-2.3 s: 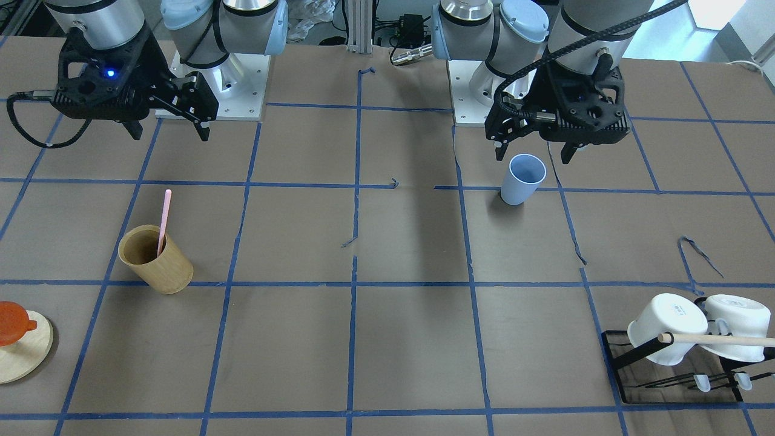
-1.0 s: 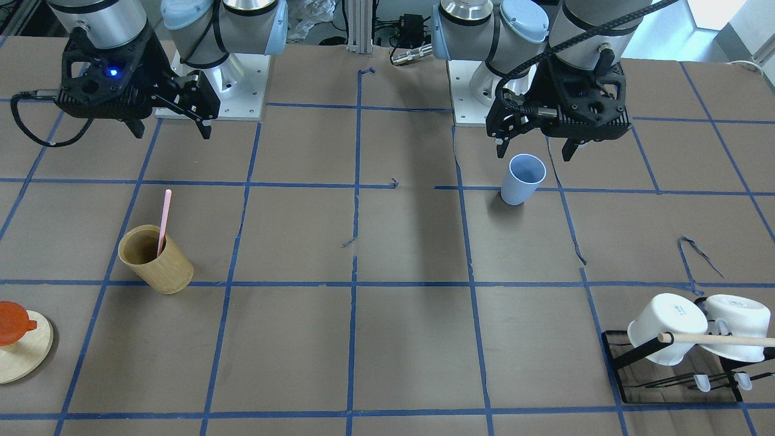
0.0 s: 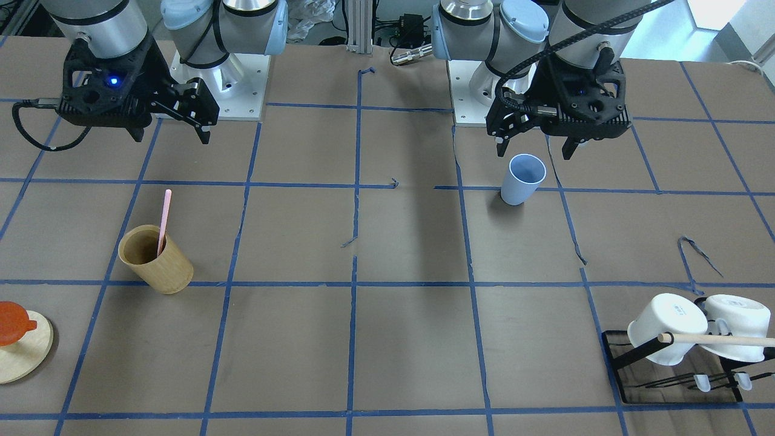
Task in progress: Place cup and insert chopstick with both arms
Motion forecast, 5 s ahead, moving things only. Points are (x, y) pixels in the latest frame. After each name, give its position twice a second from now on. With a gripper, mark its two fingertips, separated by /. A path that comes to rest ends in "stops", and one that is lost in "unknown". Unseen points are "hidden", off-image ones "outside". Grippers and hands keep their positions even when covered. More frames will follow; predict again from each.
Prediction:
robot's left gripper: (561, 155)/(502, 153) (561, 155)/(502, 153) (561, 155)/(501, 153) (560, 156)/(501, 153) (559, 156)/(501, 153) (559, 156)/(501, 153) (560, 155)/(501, 153) (560, 155)/(501, 153) (560, 155)/(501, 152) (585, 160)/(527, 154) (592, 170)/(544, 163)
robot's right gripper: (205, 141)/(144, 138) (206, 143)/(145, 140) (205, 142)/(144, 139) (205, 142)/(145, 139) (206, 140)/(146, 137) (207, 140)/(147, 136) (207, 140)/(148, 135) (207, 140)/(148, 135) (198, 148)/(140, 141) (156, 187)/(110, 165) (173, 218)/(136, 191)

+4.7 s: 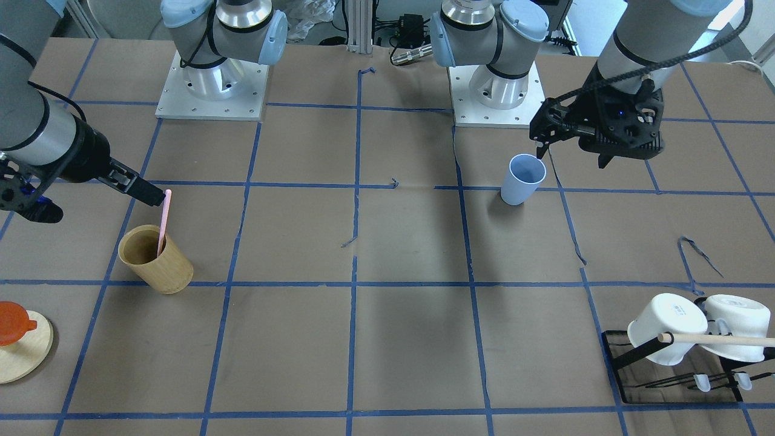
light blue cup: (523, 179) (523, 179) (523, 179) (523, 179) (516, 185) (503, 195) (482, 206) (440, 216) (399, 226) (365, 235) (358, 240)
pink chopstick: (162, 235) (162, 235) (162, 235) (162, 235) (161, 235) (158, 234) (154, 227) (148, 207) (143, 187) (141, 169) (157, 163)
robot's left gripper: (596, 163)/(541, 156) (577, 171)/(532, 165) (546, 165)/(507, 163) (526, 172)/(500, 170) (513, 174)/(511, 174) (516, 186)/(514, 186) (457, 195)/(455, 195) (394, 206)/(392, 207) (367, 222)/(365, 223) (351, 227)/(349, 228) (359, 232)/(335, 237)
robot's right gripper: (159, 199)/(118, 175) (177, 224)/(142, 196) (181, 218)/(155, 197) (181, 210)/(163, 195) (179, 207)/(170, 199) (175, 205)/(170, 201) (162, 196)/(158, 193) (149, 177)/(145, 173) (139, 146)/(135, 142) (145, 126)/(141, 123) (158, 120)/(154, 117)

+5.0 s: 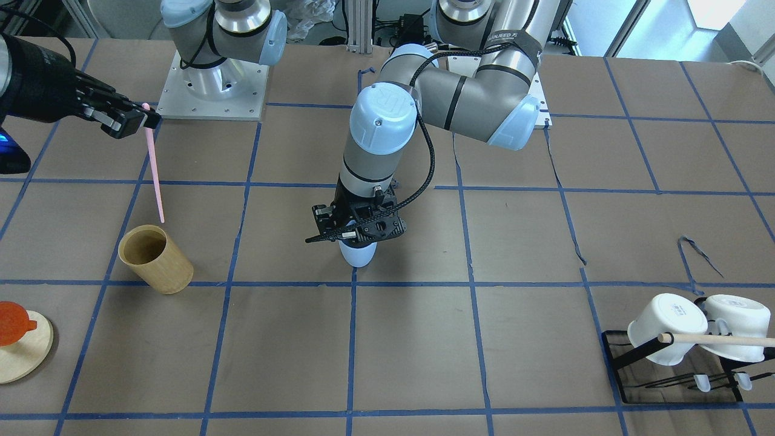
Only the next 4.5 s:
pink chopstick: (154, 163) (194, 161) (235, 159) (289, 169) (332, 178) (347, 184) (353, 209) (355, 245) stops
robot's left gripper: (357, 232)/(337, 236) (412, 226)/(360, 231) (526, 190)/(463, 185) (563, 167)/(505, 160) (573, 164)/(512, 157) stops
robot's right gripper: (157, 121)/(153, 117) (182, 116)/(179, 112) (232, 121)/(229, 117) (300, 125)/(298, 121) (337, 152)/(334, 147) (357, 156)/(355, 152) (360, 167)/(357, 162) (363, 175)/(349, 148) (314, 181)/(285, 142) (246, 172)/(196, 150)

